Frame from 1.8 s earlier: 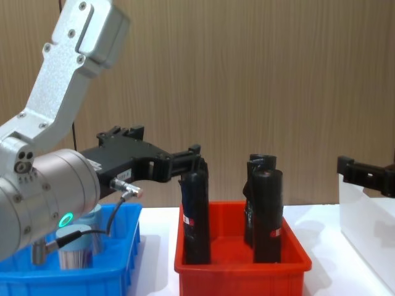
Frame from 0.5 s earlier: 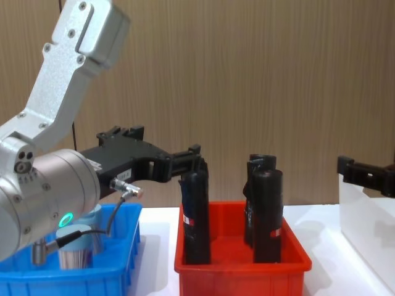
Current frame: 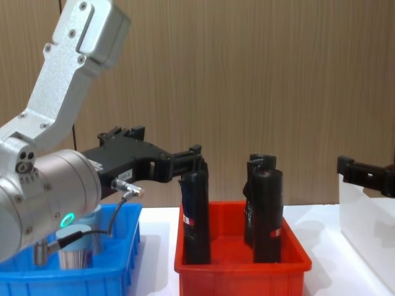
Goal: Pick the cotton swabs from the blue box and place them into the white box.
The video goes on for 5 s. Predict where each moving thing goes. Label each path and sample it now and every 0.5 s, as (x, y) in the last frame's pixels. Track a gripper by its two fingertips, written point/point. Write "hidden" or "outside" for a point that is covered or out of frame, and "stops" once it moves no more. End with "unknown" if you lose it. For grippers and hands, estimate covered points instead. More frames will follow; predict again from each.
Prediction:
clear swab jar with blue lid: (75, 249) (75, 249) (75, 249) (75, 249) (75, 249) (75, 249) (76, 249) (82, 242) (99, 212) (116, 182) (138, 155)
left gripper: (197, 155)/(141, 134) (172, 172)/(116, 153) (138, 190)/(84, 175) (102, 209)/(50, 198) (89, 222)/(41, 214) (93, 230)/(47, 222) (100, 234)/(59, 226) (101, 231)/(74, 224) (118, 199)/(90, 192) (134, 168)/(107, 160) (156, 138)/(130, 130)

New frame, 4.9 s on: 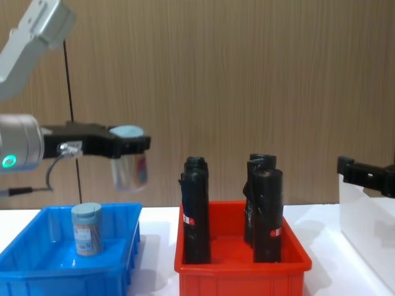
clear swab jar with blue lid: (129, 158) (174, 140) (218, 121) (254, 108) (260, 106) (265, 105) (266, 105) (266, 105) (264, 102) (262, 102) (262, 107)
left gripper: (147, 142)/(120, 134) (192, 120)/(169, 114) (237, 98)/(217, 93) (273, 82)/(256, 78) (279, 80)/(261, 76) (285, 78)/(267, 75) (285, 77)/(268, 74) (285, 77)/(268, 74) (285, 75)/(268, 72) (285, 75)/(268, 73) (285, 80)/(268, 76)
right gripper: (341, 165)/(394, 154) (341, 165)/(394, 154) (341, 165)/(394, 154) (341, 165)/(394, 154) (320, 167)/(372, 152) (300, 168)/(350, 149) (289, 160)/(336, 140) (278, 152)/(323, 133) (270, 149)/(315, 131) (264, 149)/(308, 129) (271, 162)/(315, 142)

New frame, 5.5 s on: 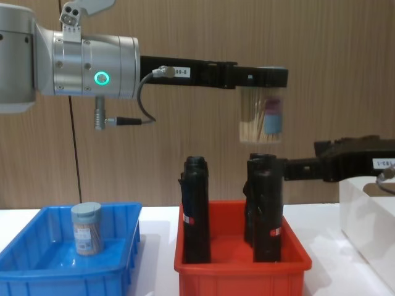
clear swab jar with blue lid: (262, 105) (262, 105) (262, 105) (262, 105) (262, 105) (261, 105) (261, 103) (260, 101) (272, 111) (304, 137) (349, 150)
left gripper: (285, 78)/(268, 75) (285, 78)/(268, 75) (285, 78)/(268, 75) (285, 78)/(268, 75) (285, 78)/(268, 75) (285, 78)/(268, 75) (286, 78)/(266, 74) (288, 78)/(257, 74) (289, 78)/(248, 73) stops
right gripper: (276, 167)/(318, 148) (269, 152)/(311, 139) (261, 136)/(302, 128) (249, 133)/(290, 126) (242, 133)/(278, 126) (240, 129)/(264, 124) (240, 125)/(256, 121) (240, 123)/(255, 119) (252, 133)/(267, 129) (285, 157)/(300, 152) (330, 169)/(347, 165)

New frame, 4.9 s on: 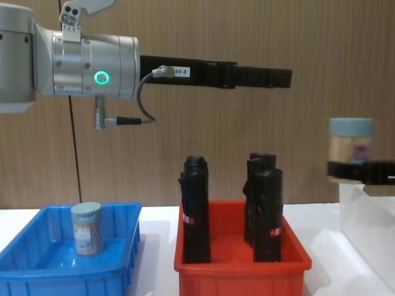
left gripper: (289, 78)/(248, 73) (289, 78)/(248, 73) (289, 78)/(248, 73) (288, 80)/(248, 74) (281, 93)/(244, 85) (265, 117)/(225, 104) (247, 131)/(202, 115) (229, 145)/(180, 126) (214, 152)/(162, 131) (202, 154)/(146, 133) (197, 154)/(140, 134)
right gripper: (330, 169)/(347, 165) outside outside outside outside (382, 187)/(394, 177) (365, 178)/(394, 167) (348, 169)/(394, 158) (340, 165)/(394, 154) (337, 165)/(393, 154) (321, 167)/(374, 155)

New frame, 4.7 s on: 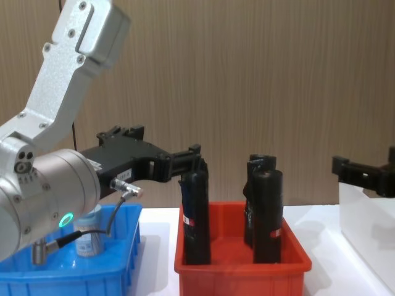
black roll of trash bags: (267, 220) (267, 220) (267, 220) (267, 220) (267, 220) (267, 220) (267, 220) (267, 220) (267, 219) (269, 217) (270, 202)
right gripper: (336, 165)/(392, 154) (312, 169)/(362, 155) (289, 173)/(336, 157) (275, 178)/(320, 163) (260, 179)/(301, 166) (255, 173)/(289, 163) (254, 175)/(287, 166) (253, 178)/(286, 169) (253, 184)/(283, 175) (256, 187)/(275, 179) (258, 170)/(276, 163)

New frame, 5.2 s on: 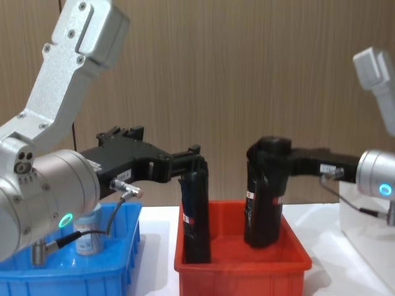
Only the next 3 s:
black roll of trash bags: (269, 192) (310, 144) (351, 96) (388, 113) hidden hidden hidden
right gripper: (259, 158)/(276, 152) (299, 110)/(317, 106) (338, 62)/(357, 59) (384, 81)/(389, 78) outside outside outside

